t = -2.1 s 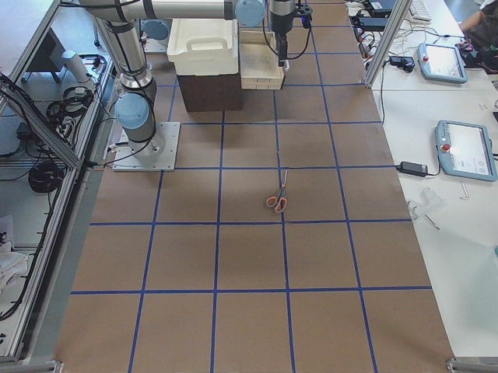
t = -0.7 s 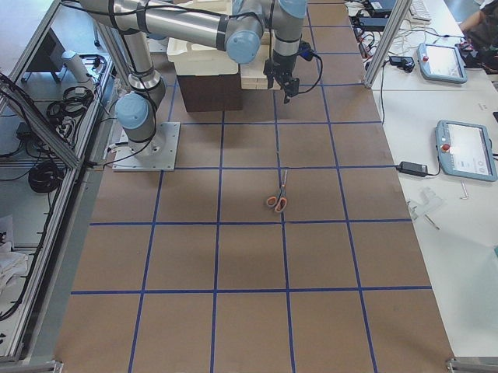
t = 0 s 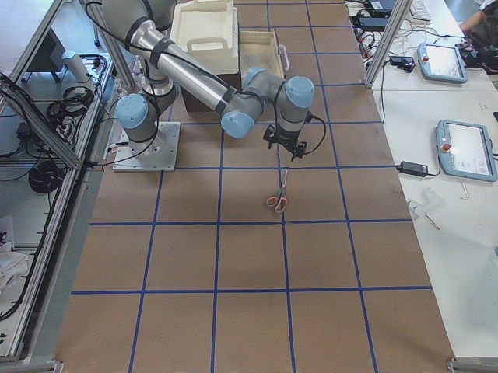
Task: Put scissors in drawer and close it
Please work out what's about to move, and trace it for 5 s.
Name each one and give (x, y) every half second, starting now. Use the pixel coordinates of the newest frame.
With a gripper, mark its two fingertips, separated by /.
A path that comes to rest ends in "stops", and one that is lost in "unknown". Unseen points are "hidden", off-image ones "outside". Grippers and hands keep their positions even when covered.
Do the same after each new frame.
orange-handled scissors: (279, 194) (279, 194) (279, 194) (279, 194) (280, 194) (280, 195) (281, 195) (285, 173) (291, 146) (295, 119) (282, 82)
robot's right gripper: (271, 149)/(292, 160) (277, 175)/(299, 181) (276, 181)/(297, 185) (275, 186)/(296, 188) (273, 189)/(293, 192) (275, 191)/(290, 193) (278, 191)/(286, 193) (280, 183)/(288, 185) (294, 157)/(301, 159) (296, 117)/(304, 119) (282, 79)/(290, 81)

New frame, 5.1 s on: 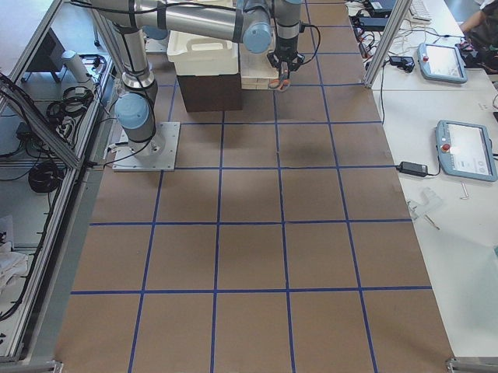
orange-handled scissors: (281, 78) (269, 61) (263, 55) (261, 58) (259, 60) (257, 61) (255, 63) stops
robot's right gripper: (281, 75)/(288, 77) (266, 52)/(272, 53) (261, 51)/(268, 52) (259, 54)/(265, 53) (256, 59)/(263, 58) (255, 60)/(261, 60) (254, 62)/(260, 62) (250, 60)/(258, 60) (255, 47)/(270, 48) (272, 45)/(290, 49) (279, 52)/(297, 63)

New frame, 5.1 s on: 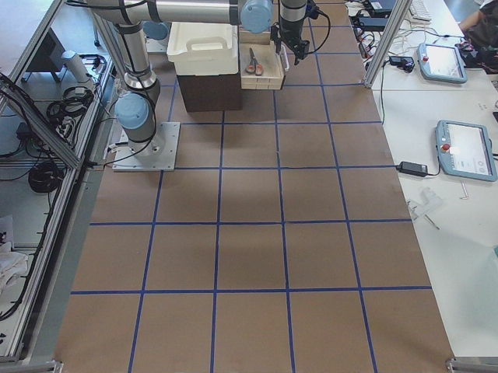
robot's left gripper: outside outside outside outside outside/(267, 6) (277, 10)/(279, 19) (289, 19)/(292, 29) (298, 36)/(303, 47) (298, 51)/(302, 63) (294, 60)/(297, 71) (291, 64)/(294, 76)
robot's right gripper: (279, 52)/(296, 63) (277, 47)/(288, 60) (282, 42)/(285, 57) (286, 45)/(287, 60) stops

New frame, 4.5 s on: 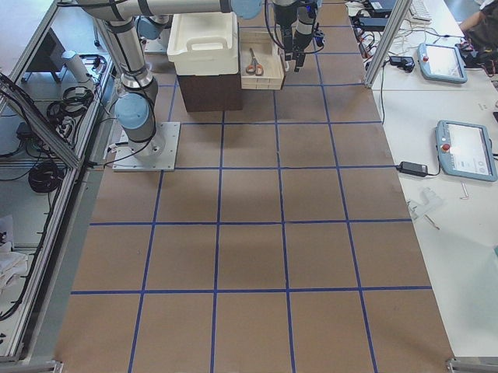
wooden drawer with white handle: (261, 60) (260, 60) (260, 60) (258, 60) (251, 60) (239, 60) (226, 60) (223, 60) stops
robot's left gripper: (295, 60)/(297, 71) (291, 64)/(294, 76) (288, 65)/(291, 76) (283, 61)/(286, 72) (280, 58)/(285, 69) (271, 53)/(275, 65) (255, 50)/(259, 63) (249, 49)/(251, 62) (266, 52)/(270, 63) (276, 34)/(280, 45) (283, 14)/(285, 25)
robot's right gripper: (286, 45)/(288, 60) (286, 45)/(288, 60) (285, 46)/(287, 61) (285, 46)/(287, 61) (285, 46)/(287, 61) (285, 46)/(287, 61) (285, 46)/(287, 61) (285, 46)/(287, 61) (285, 46)/(287, 60) (283, 45)/(285, 60) (265, 41)/(266, 58)

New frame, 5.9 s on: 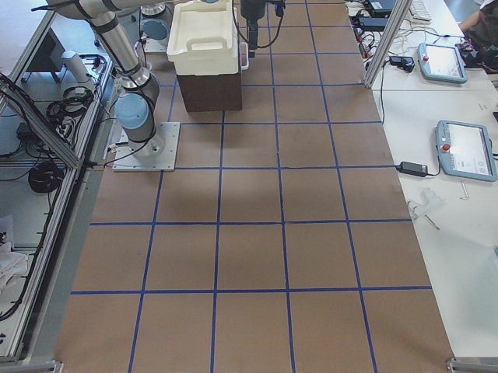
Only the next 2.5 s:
robot's right gripper: (251, 42)/(252, 57) (258, 42)/(260, 58) (261, 40)/(263, 56) (264, 39)/(266, 55) (278, 40)/(281, 56) (281, 43)/(284, 59)

